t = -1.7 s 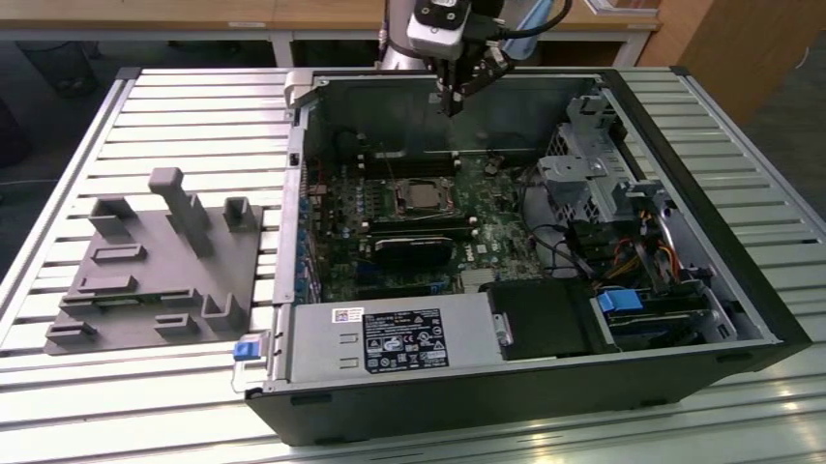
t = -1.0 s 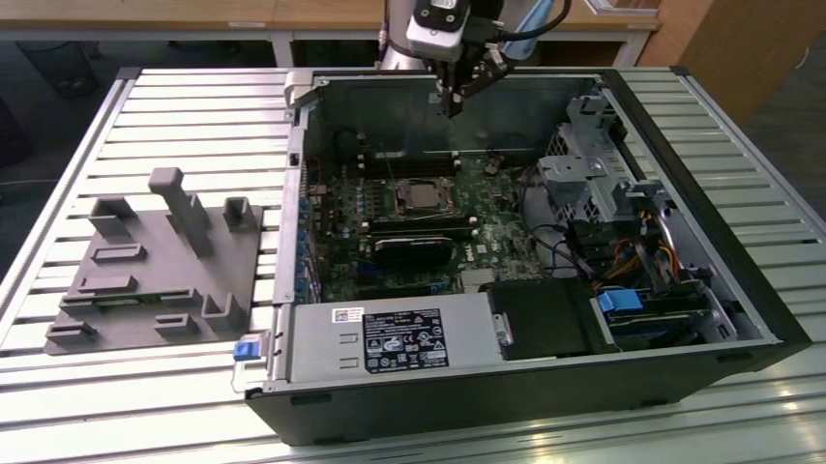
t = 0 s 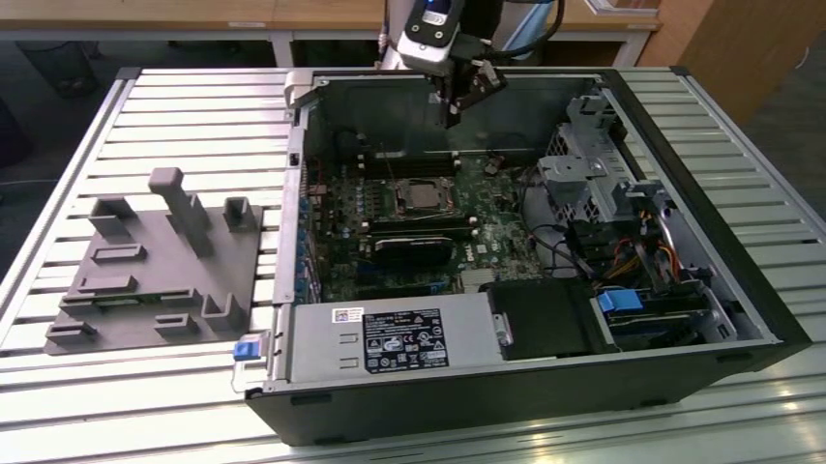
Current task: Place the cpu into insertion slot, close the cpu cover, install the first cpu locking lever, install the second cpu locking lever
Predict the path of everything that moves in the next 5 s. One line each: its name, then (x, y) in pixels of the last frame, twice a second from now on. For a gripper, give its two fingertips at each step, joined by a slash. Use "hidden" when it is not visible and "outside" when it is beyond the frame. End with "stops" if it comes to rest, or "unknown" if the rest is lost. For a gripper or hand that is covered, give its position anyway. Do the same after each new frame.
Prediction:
gripper: (448, 140)/(448, 140) (446, 145)/(445, 144) (445, 146)/(445, 146) (445, 148)/(444, 148) (444, 150)/(444, 150) (444, 154)/(443, 153) (444, 156)/(443, 155) (440, 160)/(439, 159) (435, 163)/(434, 163) (434, 166)/(433, 166) (432, 171)/(431, 171)

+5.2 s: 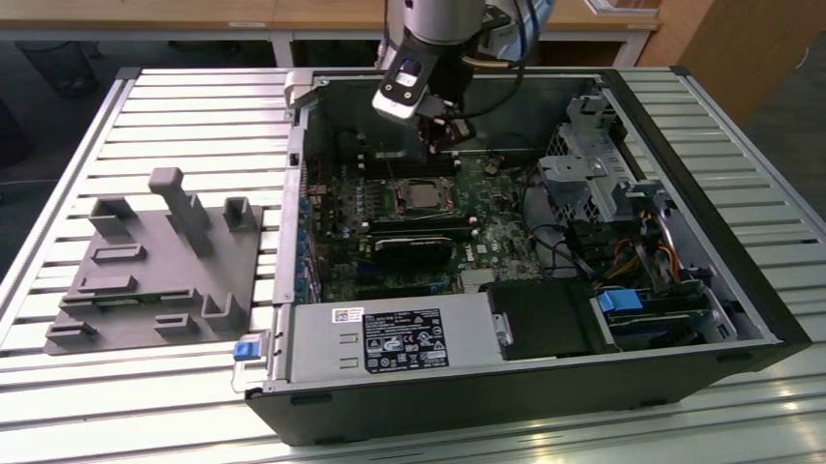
gripper: (431, 173)/(431, 172) (427, 176)/(427, 175) (422, 181)/(422, 181) (421, 184)/(421, 184) (421, 187)/(421, 187) (421, 189)/(421, 189) (422, 192)/(422, 192) (419, 195)/(419, 194) (416, 198)/(416, 198) stops

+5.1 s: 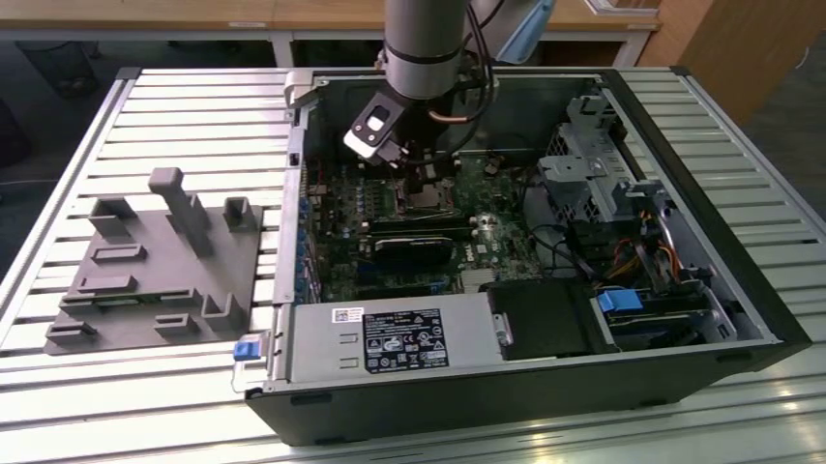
metal CPU socket cover: (401, 193) (401, 193) (401, 193) (401, 193) (401, 193) (401, 193) (401, 193) (402, 193) (408, 194) (413, 195) (419, 196)

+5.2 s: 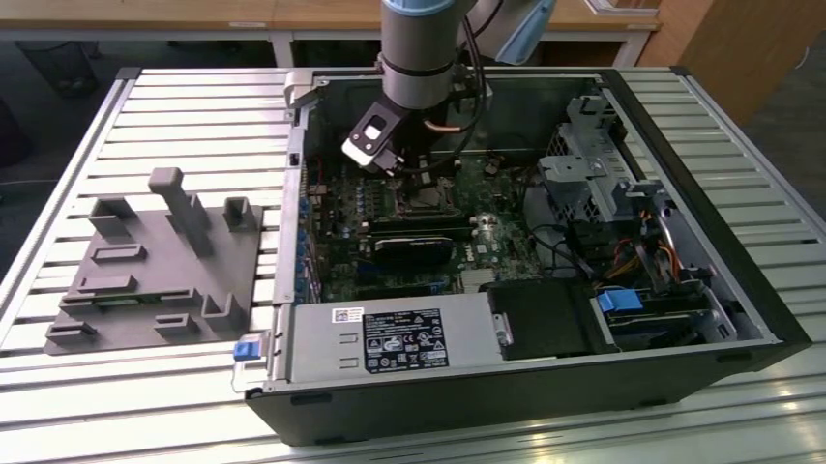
gripper: (412, 204)/(411, 204) (412, 200)/(412, 199) (413, 197)/(412, 197) (415, 197)/(415, 196) (417, 197)/(416, 196) (418, 197)/(417, 196) (418, 197)/(418, 196) (418, 196)/(418, 195) (418, 189)/(418, 189) (419, 179)/(419, 179) (420, 169)/(420, 168)

